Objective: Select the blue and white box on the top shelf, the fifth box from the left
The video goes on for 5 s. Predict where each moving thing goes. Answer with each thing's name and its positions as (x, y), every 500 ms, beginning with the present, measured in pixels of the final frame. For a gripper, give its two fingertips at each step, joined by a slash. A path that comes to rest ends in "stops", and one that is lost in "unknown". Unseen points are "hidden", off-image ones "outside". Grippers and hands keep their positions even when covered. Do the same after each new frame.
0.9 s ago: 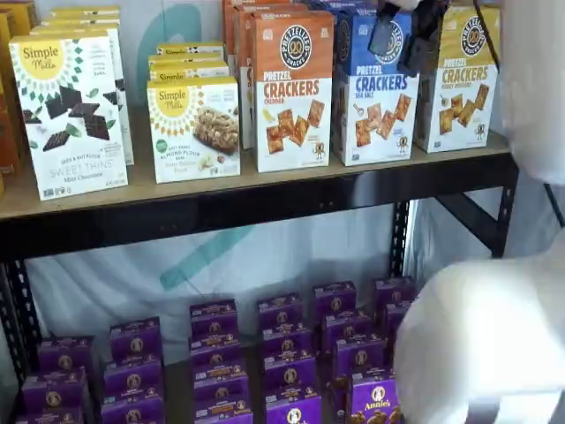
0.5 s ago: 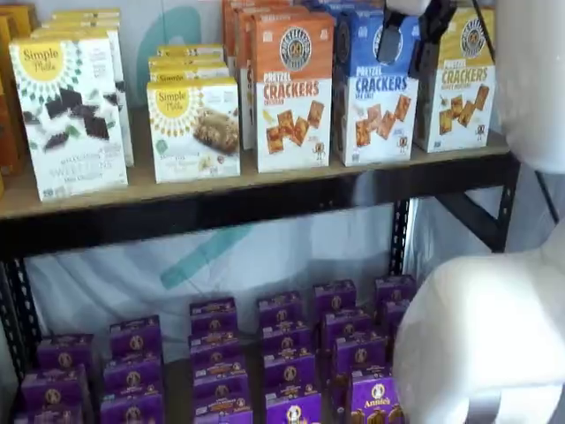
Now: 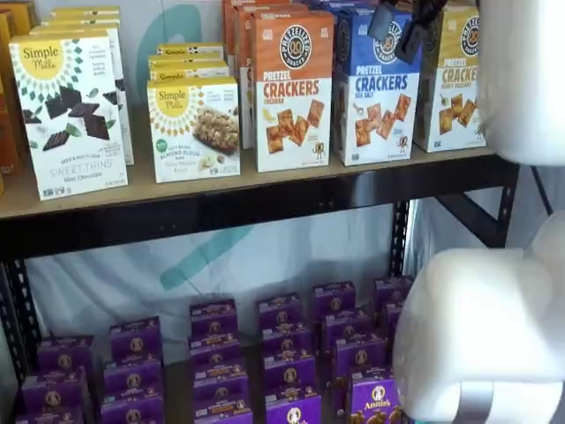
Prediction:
robot gripper: (376, 36)/(404, 60) (378, 33)/(386, 41) (370, 20)/(376, 27) (369, 17)/(374, 23) (371, 19)/(376, 26) (373, 24)/(378, 32) (376, 30)/(381, 38) (379, 36)/(386, 46) (380, 40)/(389, 53) (381, 43)/(389, 56) (381, 47)/(389, 57)

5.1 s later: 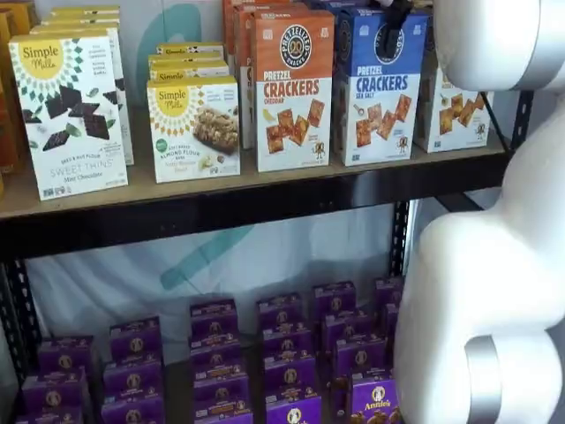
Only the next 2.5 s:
blue and white pretzel crackers box: (380, 87) (380, 87) (387, 83) (394, 86) (404, 97) (418, 116)
robot gripper: (381, 48)/(389, 57) (381, 49)/(389, 58) (388, 42)/(395, 51) (396, 44)/(406, 54) (408, 52)/(418, 63) (421, 69)/(432, 80)

